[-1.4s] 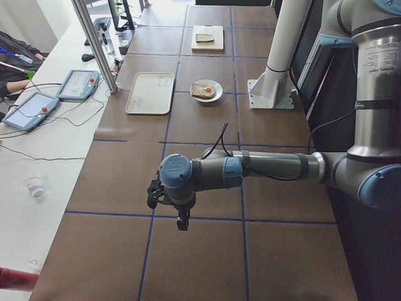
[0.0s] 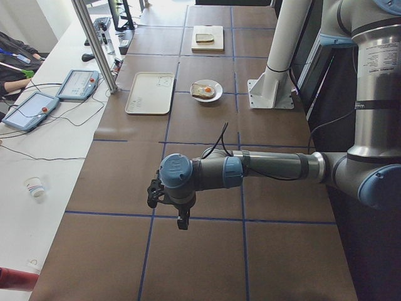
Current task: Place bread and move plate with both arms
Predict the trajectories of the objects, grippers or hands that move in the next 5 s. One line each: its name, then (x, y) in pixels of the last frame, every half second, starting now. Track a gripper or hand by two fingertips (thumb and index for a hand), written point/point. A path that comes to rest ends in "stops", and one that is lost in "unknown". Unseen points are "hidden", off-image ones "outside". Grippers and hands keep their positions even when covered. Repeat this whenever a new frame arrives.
plain bread slice: (204, 38) (204, 38) (204, 38) (204, 37) (205, 37) (205, 37) (203, 38) (199, 37) (193, 35) (189, 36) (197, 59)
human hand on the left: (27, 78)/(31, 80) (22, 78)/(26, 81) (16, 78)/(21, 82) (12, 79)/(16, 83) (9, 79)/(13, 84) (6, 80)/(10, 84) (6, 80)/(11, 84) (8, 79)/(12, 84) (11, 79)/(15, 83) (13, 79)/(17, 83) (10, 82)/(14, 86)
human hand on the right: (40, 58)/(43, 60) (33, 64)/(36, 67) (26, 70)/(29, 74) (21, 71)/(25, 76) (18, 71)/(21, 76) (15, 71)/(18, 77) (15, 71)/(18, 77) (16, 72)/(19, 76) (16, 72)/(20, 75) (17, 73)/(21, 75) (17, 76)/(21, 80)
robot's right gripper: (201, 11)/(202, 7) (204, 29)/(205, 24) (204, 37)/(205, 32) (204, 38)/(205, 34) (204, 38)/(205, 35) (205, 37)/(205, 36) (204, 36)/(204, 36) (202, 31)/(202, 31) (198, 27)/(198, 27) (187, 28)/(187, 28) (191, 48)/(191, 48)

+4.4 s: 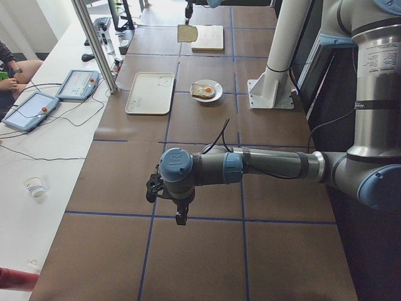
plain bread slice: (187, 33) (196, 56) (204, 78) (203, 81) (202, 84) stops
human hand on the left: (13, 79)/(17, 83) (11, 82)/(15, 85) (8, 84)/(12, 88) (6, 83)/(10, 87) (4, 82)/(8, 85) (4, 81)/(7, 84) (8, 78)/(12, 81) (12, 75)/(16, 79) (16, 73)/(20, 77) (18, 74)/(23, 78) (20, 75)/(25, 79)
human hand on the right: (17, 73)/(21, 75) (17, 76)/(21, 79) (17, 79)/(22, 84) (18, 76)/(23, 81) (19, 74)/(24, 78) (22, 71)/(26, 74) (30, 66)/(34, 69) (38, 62)/(41, 64) (44, 59)/(46, 60) stops
robot's left gripper: (185, 219)/(188, 195) (186, 221)/(189, 197) (187, 223)/(190, 198) (187, 222)/(190, 198) (186, 221)/(189, 197) (185, 219)/(188, 195) (183, 216)/(186, 192) (179, 185)/(181, 163) (180, 147)/(179, 127) (188, 122)/(185, 105) (200, 107)/(194, 92)
robot's right gripper: (188, 27)/(188, 27) (190, 44)/(190, 44) (204, 69)/(204, 69) (206, 79)/(206, 78) (204, 79)/(204, 79) (201, 79)/(201, 79) (198, 78)/(198, 76) (189, 62)/(190, 58) (185, 43)/(185, 35) (188, 24)/(186, 17) (192, 12)/(190, 8)

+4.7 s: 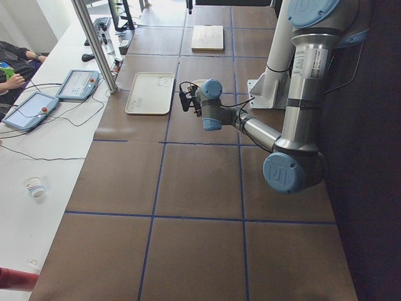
plain bread slice: (201, 87) (201, 87) (201, 87) (201, 87) (201, 86) (201, 86) (195, 79) (187, 70) (173, 72) (159, 78) (149, 82)
white plate: (203, 90) (203, 90) (203, 90) (203, 90) (203, 90) (203, 90) (197, 83) (188, 74) (175, 77) (161, 82) (151, 87)
bread slice with fried egg: (200, 92) (200, 92) (200, 92) (200, 92) (200, 92) (200, 91) (194, 84) (185, 75) (172, 77) (158, 83) (148, 88)
human hand on the left: (19, 75)/(24, 78) (21, 76)/(26, 79) (23, 77)/(27, 80) (25, 78)/(29, 81) stops
robot's left gripper: (194, 114)/(190, 97) (204, 105)/(198, 91) (209, 103)/(204, 93) (212, 100)/(210, 94) (214, 100)/(211, 95) (213, 98)/(212, 95) (212, 88)/(211, 87) (201, 78)/(201, 77) (181, 75)/(181, 74) (166, 85)/(166, 84) (164, 89)/(163, 88)

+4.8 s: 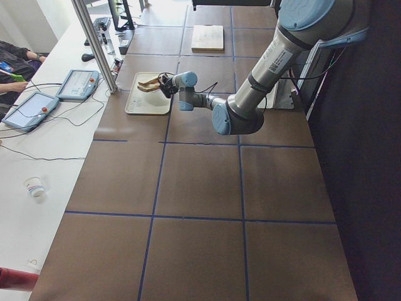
robot's left gripper: (164, 88)/(164, 87) (160, 90)/(159, 87) (156, 104)/(147, 91) (146, 116)/(136, 102) (130, 144)/(124, 124) (112, 165)/(111, 143) (107, 190)/(112, 168) (124, 213)/(131, 191) (165, 226)/(170, 203) (178, 228)/(182, 205) (177, 226)/(182, 203)

